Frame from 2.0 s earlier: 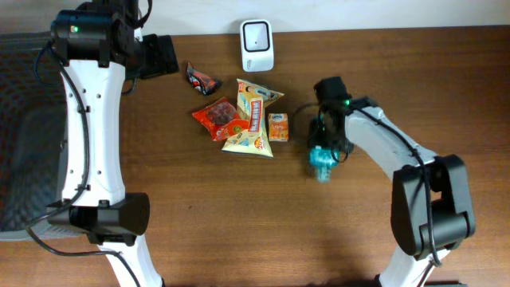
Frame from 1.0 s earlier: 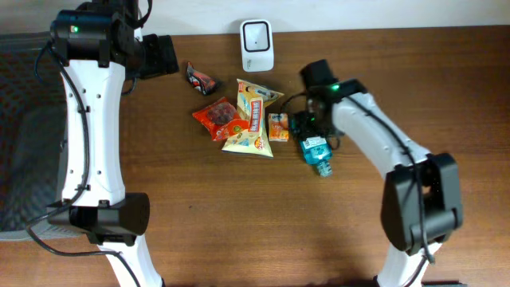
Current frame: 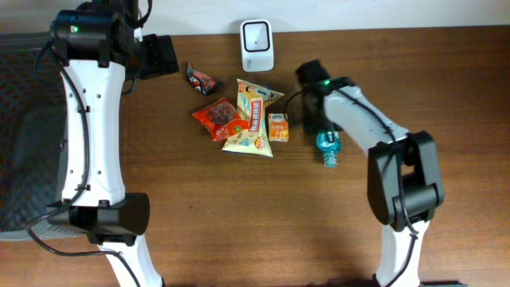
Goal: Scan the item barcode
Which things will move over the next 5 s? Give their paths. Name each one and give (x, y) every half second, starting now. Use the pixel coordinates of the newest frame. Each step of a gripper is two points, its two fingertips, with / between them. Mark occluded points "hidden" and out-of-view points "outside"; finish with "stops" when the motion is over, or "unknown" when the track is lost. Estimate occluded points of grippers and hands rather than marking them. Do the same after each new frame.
blue mouthwash bottle: (328, 140) (343, 141) (359, 143) (350, 139) (302, 94) (249, 43) (309, 63) (482, 106) (501, 147) (502, 159) (502, 159)
robot's right gripper: (319, 128)/(333, 127) (355, 129)/(375, 138) (355, 130)/(383, 140) (346, 133)/(367, 140) (296, 51)/(314, 56) (248, 36)/(267, 39) (309, 27)/(326, 35) (507, 101)/outside outside outside (282, 98)/(303, 99)

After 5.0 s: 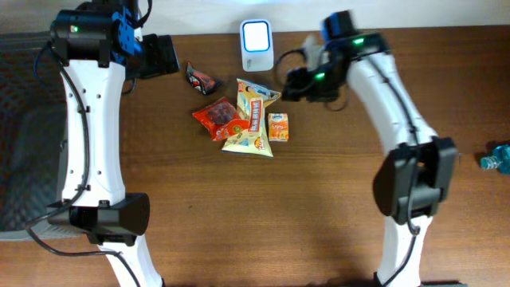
small orange box: (278, 128) (277, 128) (281, 129) (296, 135) (310, 143) (313, 143) (297, 136) (286, 141) (287, 142) (272, 110) hidden
robot's right gripper: (282, 98)/(303, 99) (284, 121)/(303, 122) (281, 125)/(281, 125) (294, 125)/(294, 126) (323, 136)/(335, 139) (302, 138)/(319, 139) (293, 130)/(294, 130) (302, 133)/(315, 141) (277, 140)/(296, 140) (267, 113)/(267, 113) (260, 90)/(260, 90)

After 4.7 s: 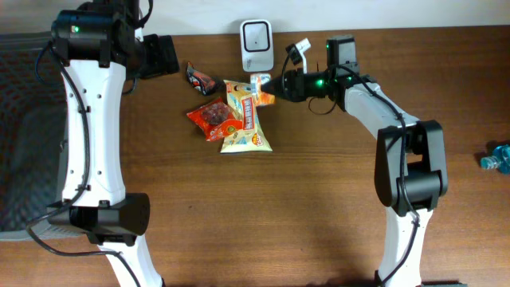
small orange box: (262, 89) hidden hidden hidden hidden (504, 133) (493, 125) (486, 120) stops
robot's right gripper: (265, 90)/(265, 91) (259, 90)/(259, 90) (284, 54)/(285, 54) (265, 30)/(266, 30) (297, 24)/(298, 24) (503, 105)/(503, 106) (505, 119)/outside (327, 76)/(351, 81) (222, 123)/(241, 119) (214, 135)/(232, 130) (243, 120)/(262, 117)

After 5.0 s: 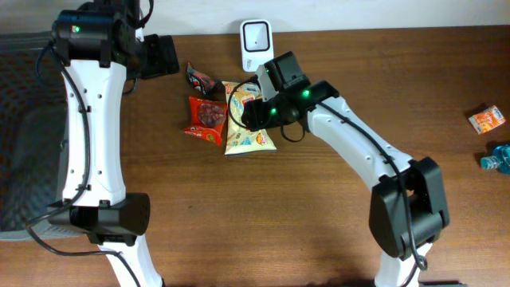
yellow snack bag: (249, 117) (258, 121) (268, 126) (274, 129) (278, 132) (281, 134) (284, 135) (252, 132) (253, 130) (267, 129) (269, 130)
red snack packet: (207, 120) (207, 120) (207, 120) (207, 120) (207, 120) (200, 119) (194, 119) (189, 120) stops
robot's left gripper: (125, 77)/(170, 65) (125, 77)/(170, 65) (125, 76)/(170, 64) (227, 84)/(243, 84) (257, 117)/(257, 117) (248, 94)/(248, 94) (279, 130)/(279, 130) (239, 121)/(239, 121) (221, 127)/(221, 127) (248, 122)/(248, 122) (235, 130)/(235, 130)
robot's right gripper: (243, 120)/(262, 117) (260, 139)/(263, 139) (265, 137)/(268, 137) (293, 128)/(303, 128) (296, 141)/(300, 142) (306, 129)/(308, 130) (319, 141)/(320, 141) (294, 115)/(294, 115) (278, 127)/(279, 127) (291, 131)/(291, 131) (291, 128)/(291, 129)

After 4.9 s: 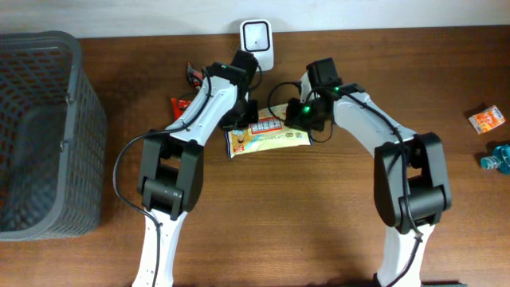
yellow snack bag: (267, 130) (276, 132) (284, 134) (243, 116) (208, 80) (221, 94) (240, 125) (245, 126) (248, 126) (254, 126) (260, 125)
small black and red packet: (202, 80) (202, 80) (202, 80) hidden hidden hidden hidden hidden hidden (194, 73) (194, 73)
robot's left gripper: (243, 129)/(243, 129) (219, 128)/(250, 126) (241, 134)/(261, 131) (220, 137)/(220, 137) (155, 71)/(155, 71) (239, 99)/(246, 100) (184, 87)/(185, 86) (201, 117)/(201, 117) (217, 116)/(217, 116) (222, 127)/(222, 127) (230, 115)/(230, 115)
robot's right gripper: (287, 124)/(287, 124) (296, 129)/(325, 135) (333, 128)/(366, 136) (329, 119)/(361, 128) (328, 119)/(359, 128) (328, 120)/(359, 129) (288, 111)/(314, 120) (280, 119)/(310, 126) (282, 118)/(313, 125) (283, 118)/(314, 124) (276, 120)/(282, 121)

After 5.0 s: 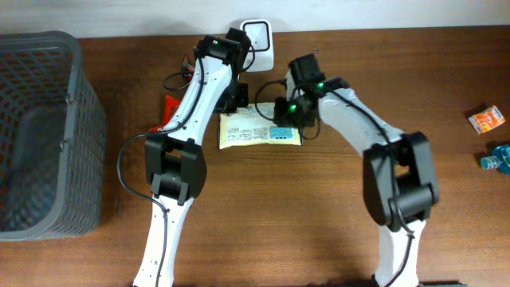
yellow snack bag: (260, 125) (260, 125) (260, 125) (261, 125) (284, 125) (326, 127) (326, 127) (318, 128) (279, 132) (257, 119) (177, 54)
robot's left gripper: (230, 115)/(230, 115) (212, 116)/(216, 116) (174, 106)/(210, 100) (175, 107)/(211, 101) (209, 115)/(225, 112) (220, 113)/(241, 111) (250, 127)/(267, 125) (256, 127)/(256, 127) (245, 123)/(276, 122) (229, 109)/(229, 109) (170, 51)/(170, 51)
robot's right gripper: (276, 120)/(282, 121) (285, 129)/(308, 131) (293, 116)/(325, 119) (285, 124)/(288, 124) (317, 90)/(317, 90) (360, 84)/(361, 84) (373, 110)/(373, 110) (378, 127)/(379, 127) (319, 125)/(319, 125) (329, 118)/(352, 125) (333, 111)/(365, 122)

